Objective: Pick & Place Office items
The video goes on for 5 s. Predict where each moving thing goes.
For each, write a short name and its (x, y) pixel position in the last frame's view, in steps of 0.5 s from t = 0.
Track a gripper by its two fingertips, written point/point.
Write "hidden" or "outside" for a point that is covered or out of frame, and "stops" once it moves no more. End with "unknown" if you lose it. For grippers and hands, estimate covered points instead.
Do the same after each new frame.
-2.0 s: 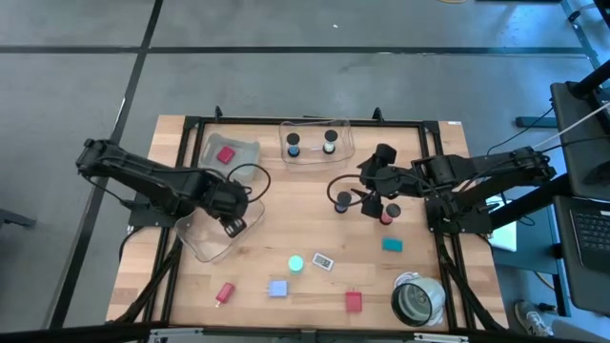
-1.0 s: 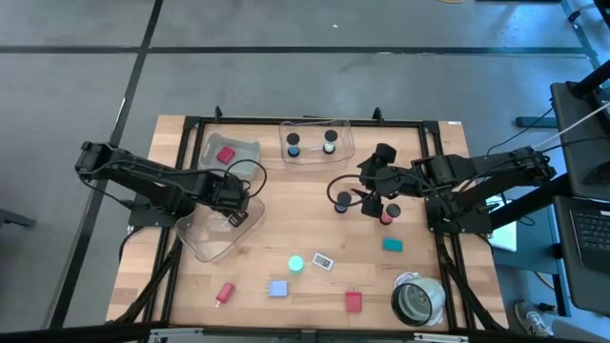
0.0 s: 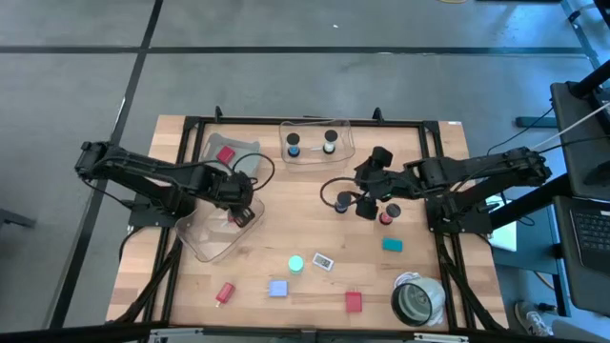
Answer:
pink sand timer: (390, 214) (390, 214) hidden hidden hidden (390, 214) (390, 214) (390, 214) (390, 213) (382, 195) (361, 152)
robot's left gripper: (242, 201)/(246, 207) (255, 192)/(259, 199) (255, 194)/(259, 203) (255, 192)/(260, 201) (255, 192)/(259, 201) (255, 191)/(259, 200) (255, 191)/(259, 200) (255, 187)/(260, 196) (255, 187)/(259, 196) (261, 176)/(266, 187) (299, 179)/(301, 197)
robot's right gripper: (348, 192)/(355, 170) (365, 216)/(372, 197) (383, 235)/(385, 215) (385, 228)/(388, 208) (395, 217)/(400, 198) (394, 218)/(399, 199) (388, 215)/(393, 197) (388, 216)/(394, 199) (389, 213)/(394, 202) (387, 194)/(395, 184) (361, 157)/(370, 145)

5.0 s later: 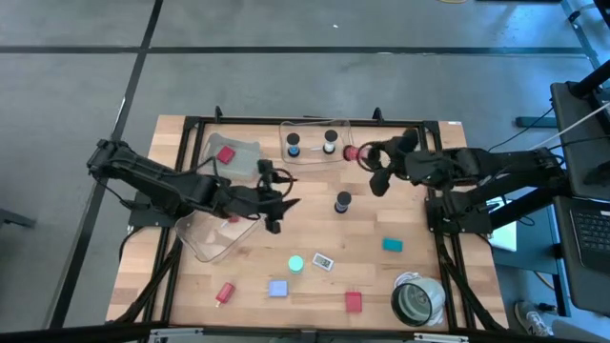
pink sand timer: (361, 152) (335, 164) (332, 167) (330, 169) (331, 169) (324, 153) (318, 138) (306, 114) (303, 123) (307, 146) (303, 151)
robot's left gripper: (299, 179)/(301, 197) (318, 180)/(319, 196) (319, 167)/(321, 184) (316, 158)/(321, 176) (316, 159)/(321, 175) (317, 160)/(321, 175) (311, 148)/(318, 163) (290, 116)/(302, 127) (290, 130)/(298, 138) (292, 146)/(299, 155) (291, 154)/(297, 164)
robot's right gripper: (361, 157)/(370, 145) (341, 169)/(345, 153) (337, 174)/(340, 157) (337, 174)/(339, 157) (337, 173)/(339, 156) (337, 173)/(340, 156) (336, 161)/(343, 141) (351, 169)/(361, 150) (355, 163)/(366, 146) (357, 156)/(368, 138) (357, 156)/(369, 138)

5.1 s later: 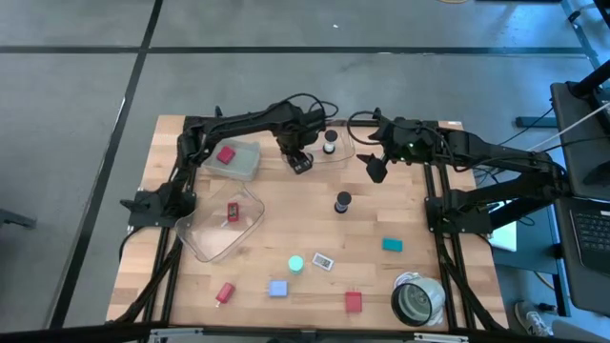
pink sand timer: (302, 152) hidden hidden hidden hidden hidden (291, 159) stops
robot's left gripper: (290, 154)/(296, 164) (283, 149)/(290, 158) (284, 149)/(290, 159) (284, 151)/(290, 161) (284, 151)/(290, 161) (284, 150)/(291, 161) (290, 138)/(297, 150) (294, 140)/(298, 152) (263, 143)/(268, 155) (266, 154)/(271, 164) (266, 157)/(271, 167)
robot's right gripper: (357, 156)/(369, 138) (357, 156)/(368, 138) (357, 157)/(368, 138) (354, 159)/(365, 140) (354, 159)/(365, 140) (354, 159)/(365, 140) (356, 160)/(366, 141) (360, 187)/(365, 166) (347, 205)/(348, 184) (342, 204)/(346, 184) (339, 209)/(342, 189)

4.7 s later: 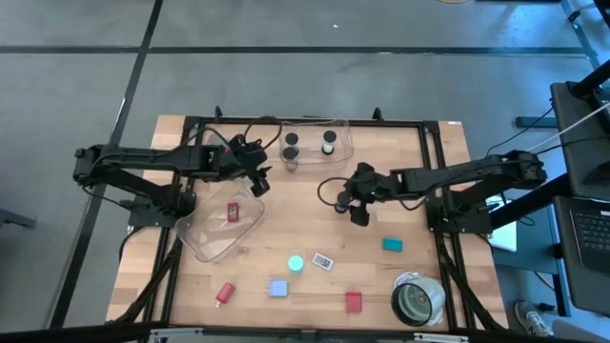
purple sand timer: (342, 202) (342, 202) (339, 199) (329, 187) hidden hidden hidden hidden hidden hidden hidden
robot's left gripper: (266, 157)/(271, 167) (266, 157)/(272, 167) (266, 149)/(272, 159) (262, 142)/(269, 151) stops
robot's right gripper: (341, 206)/(344, 186) (339, 209)/(342, 190) (339, 202)/(343, 191) (323, 180)/(328, 168) (330, 149)/(338, 141) stops

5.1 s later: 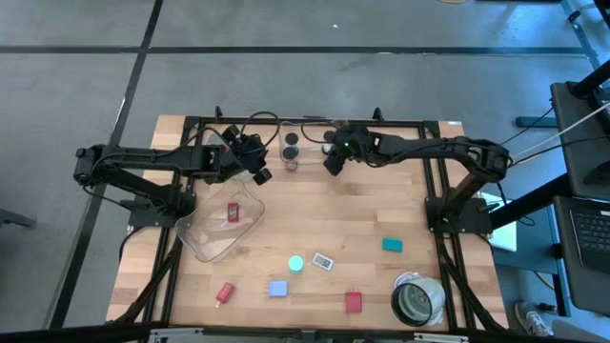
robot's left gripper: (261, 141)/(267, 150) (268, 151)/(273, 163) (289, 198)/(285, 216) (296, 238)/(290, 256) (303, 254)/(294, 271) (303, 258)/(293, 273) (303, 258)/(291, 273) (302, 255)/(292, 268) (303, 261)/(296, 271) (308, 260)/(299, 274) (310, 261)/(300, 277)
robot's right gripper: (329, 151)/(338, 141) (339, 146)/(349, 135) (339, 159)/(347, 147) (340, 166)/(347, 153) stops

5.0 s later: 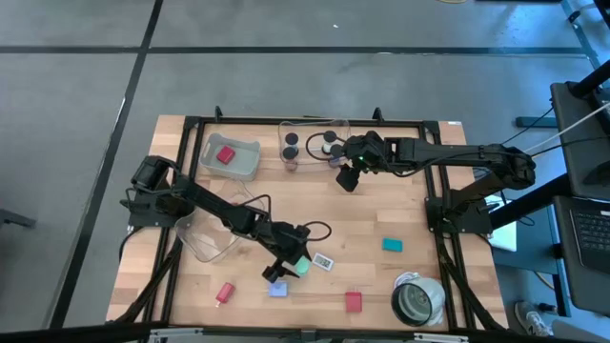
mint green sand timer: (301, 266) (304, 252) (306, 237) (307, 178) (309, 146) (310, 148) (311, 148) (311, 149) (314, 155) stops
robot's left gripper: (310, 261)/(300, 277) (309, 264)/(301, 275) (315, 244)/(310, 257) (311, 157)/(317, 170) (313, 135)/(319, 145) (314, 137)/(320, 147) (310, 136)/(316, 145) (311, 137)/(317, 146) (312, 129)/(320, 142) (293, 135)/(299, 151) (268, 172)/(273, 189)
robot's right gripper: (339, 166)/(348, 154) (339, 166)/(348, 154) (341, 167)/(349, 155) (342, 166)/(350, 153) (340, 163)/(348, 150) (341, 160)/(349, 147) (341, 160)/(349, 147) (341, 160)/(349, 147) (342, 160)/(350, 147) (346, 164)/(354, 151) (342, 189)/(348, 175)

